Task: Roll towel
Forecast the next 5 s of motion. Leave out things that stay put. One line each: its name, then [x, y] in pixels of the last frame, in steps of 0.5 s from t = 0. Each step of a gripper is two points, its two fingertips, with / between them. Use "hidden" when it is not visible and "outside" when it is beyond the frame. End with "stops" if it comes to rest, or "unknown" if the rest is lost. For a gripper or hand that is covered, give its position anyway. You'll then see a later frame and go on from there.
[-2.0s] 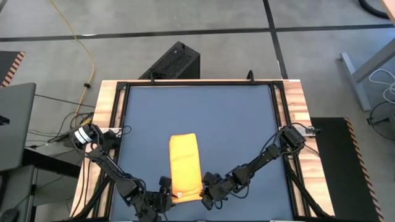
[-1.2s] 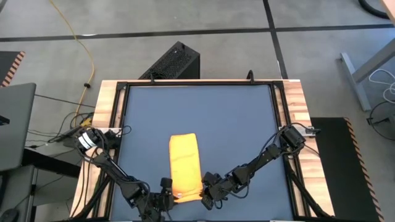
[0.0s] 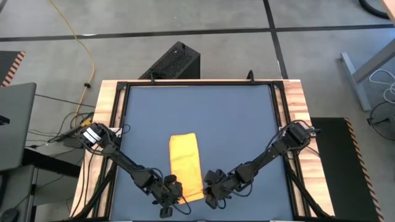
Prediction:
robot's left gripper: [175, 202]/[175, 202] [175, 202]/[175, 202] [175, 202]/[175, 202] [175, 202]/[175, 202] [176, 203]/[176, 203] [170, 202]/[170, 205] [175, 202]/[174, 205] [181, 205]/[179, 210] [182, 198]/[180, 206] [181, 197]/[181, 198] [180, 198]/[180, 198]
robot's right gripper: [203, 195]/[204, 192] [205, 201]/[204, 197] [203, 203]/[201, 195] [202, 204]/[200, 196] [200, 201]/[198, 194] [201, 199]/[201, 198] [204, 202]/[204, 201] [202, 199]/[202, 198] [202, 198]/[202, 197] [202, 199]/[203, 198] [204, 201]/[205, 196]

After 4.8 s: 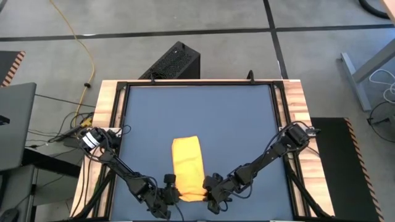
robot's left gripper: [181, 198]/[181, 198] [180, 200]/[180, 200] [180, 200]/[180, 200] [180, 200]/[180, 200] [180, 201]/[179, 202] [177, 207]/[177, 208] [175, 203]/[174, 207] [175, 199]/[174, 203] [182, 199]/[180, 205] [181, 194]/[180, 202] [180, 205]/[180, 205]

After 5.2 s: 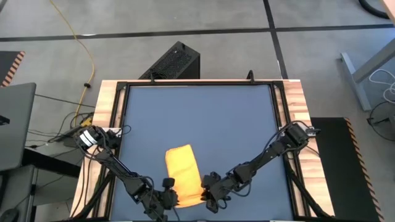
robot's left gripper: [180, 204]/[180, 204] [179, 203]/[179, 203] [178, 204]/[178, 204] [177, 210]/[176, 210] [173, 206]/[173, 206] [174, 203]/[174, 203] [175, 202]/[175, 202] [175, 202]/[175, 202] [171, 200]/[171, 204] [170, 207]/[169, 211] [175, 204]/[173, 210]
robot's right gripper: [201, 201]/[201, 197] [189, 183]/[190, 178] [177, 167]/[177, 167] [179, 162]/[179, 162] [179, 161]/[180, 161] [187, 184]/[187, 179] [196, 209]/[194, 202] [196, 210]/[193, 203] [194, 201]/[193, 199] stops

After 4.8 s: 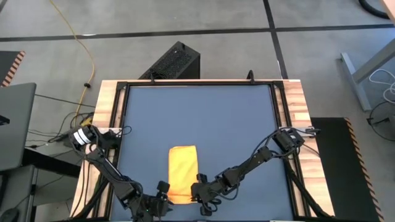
robot's left gripper: [174, 206]/[173, 210] [178, 199]/[176, 206] [176, 197]/[175, 202] [173, 206]/[173, 206] [173, 201]/[173, 201] [172, 201]/[172, 201] [170, 203]/[170, 203] [171, 201]/[171, 202] [172, 202]/[172, 202] [171, 200]/[171, 200] [169, 199]/[169, 199]

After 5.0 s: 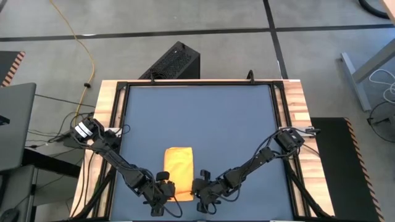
robot's left gripper: [169, 199]/[169, 199] [166, 197]/[165, 201] [166, 190]/[165, 196] [178, 191]/[178, 197] [174, 191]/[174, 197] [172, 197]/[171, 203] [172, 198]/[171, 203] [171, 198]/[170, 203] [166, 200]/[165, 206] [164, 200]/[163, 206] [168, 204]/[166, 210]
robot's right gripper: [192, 193]/[192, 193] [193, 193]/[193, 193] [193, 193]/[193, 192] [193, 192]/[193, 192] [193, 192]/[193, 192] [193, 195]/[193, 190] [189, 210]/[187, 203] [190, 206]/[189, 199] [190, 203]/[190, 202] [187, 203]/[187, 202] [185, 201]/[185, 201]

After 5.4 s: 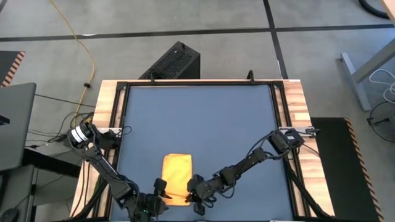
yellow towel: [177, 180] [177, 180] [175, 180] [172, 183] [168, 186] [167, 184] [167, 183] [166, 182] [166, 181] [165, 180] [164, 179]
robot's left gripper: [172, 199]/[170, 208] [170, 196]/[167, 206] [168, 200]/[166, 206] [165, 207]/[165, 207] [161, 207]/[160, 207] [159, 203]/[159, 204] [160, 203]/[160, 203] [160, 203]/[160, 204] [157, 205]/[156, 209] [150, 196]/[150, 200] [160, 187]/[159, 192]
robot's right gripper: [185, 201]/[185, 201] [185, 201]/[185, 201] [186, 199]/[186, 198] [187, 200]/[187, 198] [186, 202]/[186, 198] [184, 208]/[183, 203] [181, 210]/[177, 200] [179, 202]/[177, 197] [176, 194]/[176, 194] [179, 192]/[179, 192] [177, 189]/[177, 189]

